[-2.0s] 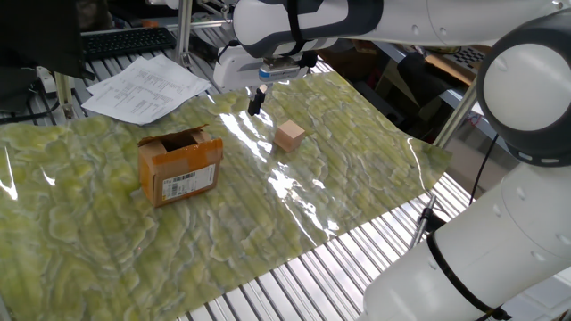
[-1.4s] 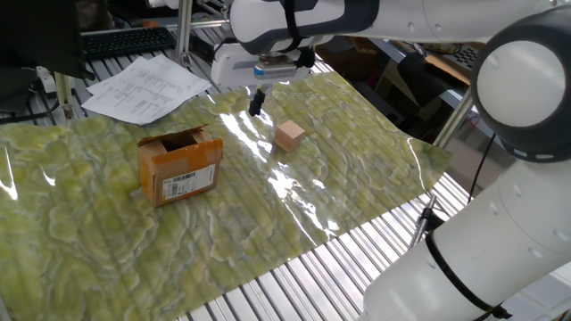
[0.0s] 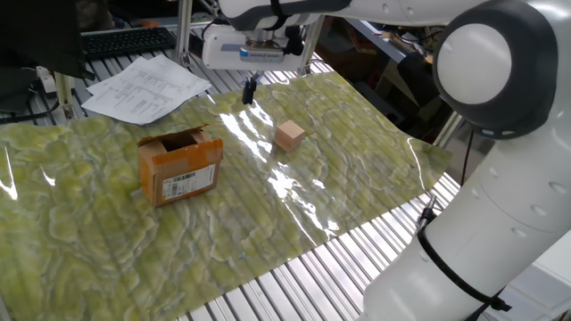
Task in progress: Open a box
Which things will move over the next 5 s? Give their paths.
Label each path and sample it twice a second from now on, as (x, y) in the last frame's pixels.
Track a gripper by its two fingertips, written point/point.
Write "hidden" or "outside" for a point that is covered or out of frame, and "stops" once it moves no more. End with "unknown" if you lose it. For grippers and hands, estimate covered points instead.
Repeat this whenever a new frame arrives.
gripper: (247, 103)/(247, 103) (247, 103)/(247, 103) (247, 103)/(247, 103) (245, 104)/(245, 104) (228, 111)/(228, 111) (208, 120)/(208, 120) (199, 129)/(199, 129) (190, 141)/(190, 141) (191, 146)/(191, 146) (194, 152)/(194, 152) (196, 160)/(196, 160)

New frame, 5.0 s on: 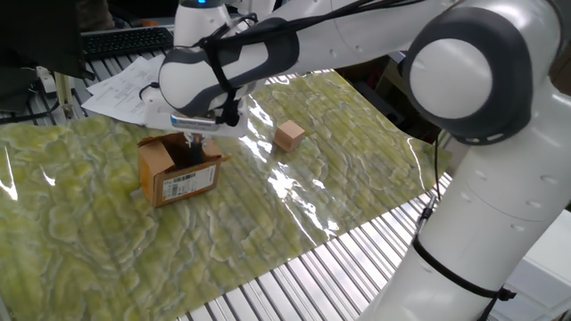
gripper: (196, 161)/(196, 161) (198, 167)/(198, 167) (198, 174)/(198, 174) (197, 178)/(197, 178) (196, 171)/(196, 171) (193, 158)/(193, 158) (185, 143)/(185, 143) (180, 142)/(180, 142) (178, 138)/(178, 138) (175, 125)/(175, 125) (175, 119)/(175, 119)

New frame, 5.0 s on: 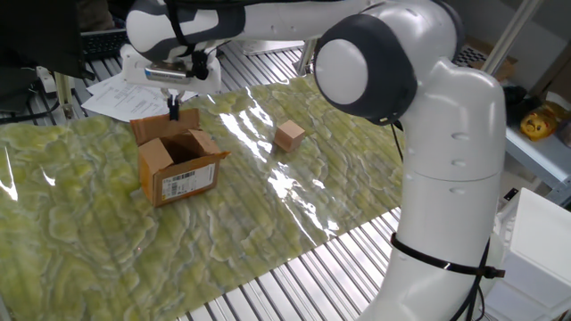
gripper: (175, 119)/(175, 119) (174, 118)/(174, 118) (173, 115)/(173, 115) (172, 120)/(172, 120) (171, 122)/(171, 122) (170, 121)/(170, 121) (170, 122)/(170, 122) (169, 121)/(169, 121) (166, 126)/(166, 126) (165, 131)/(165, 131) (166, 126)/(166, 126)

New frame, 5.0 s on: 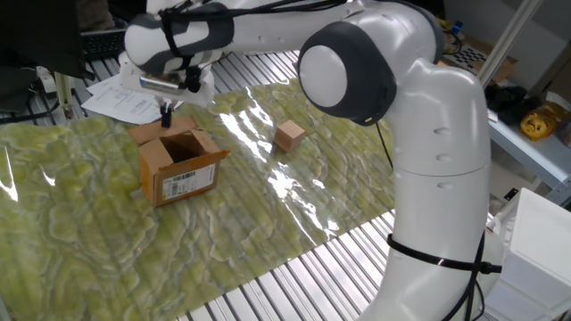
gripper: (166, 126)/(166, 126) (170, 121)/(170, 121) (171, 134)/(171, 134) (173, 140)/(173, 140) (178, 140)/(178, 140) (184, 145)/(184, 145) (195, 141)/(195, 141) (205, 133)/(205, 133) (215, 129)/(215, 129) (220, 130)/(220, 130) (213, 138)/(213, 138)

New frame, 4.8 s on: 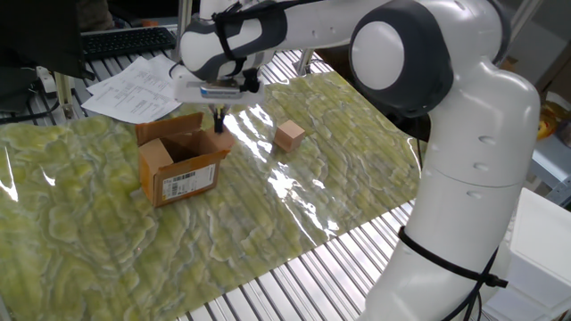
gripper: (218, 132)/(218, 132) (212, 140)/(212, 140) (213, 138)/(213, 138) (209, 133)/(209, 133) (209, 134)/(209, 134) (200, 133)/(200, 133) (192, 139)/(192, 139) (183, 153)/(183, 153) (176, 160)/(176, 160) (174, 164)/(174, 164) (168, 170)/(168, 170)

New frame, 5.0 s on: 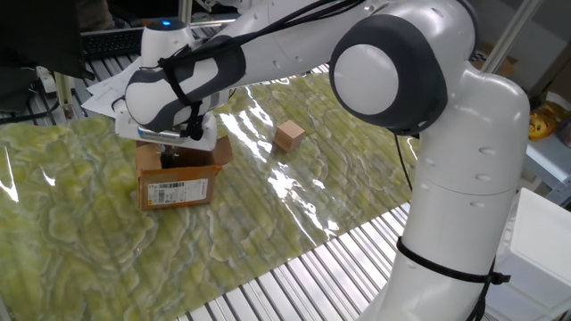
gripper: (168, 170)/(168, 170) (165, 167)/(165, 167) (162, 160)/(162, 160) (161, 157)/(161, 157) (160, 155)/(160, 155) (163, 154)/(163, 154) (163, 154)/(163, 154) (162, 154)/(162, 154) (152, 155)/(152, 155) (134, 158)/(134, 158) (125, 163)/(125, 163)

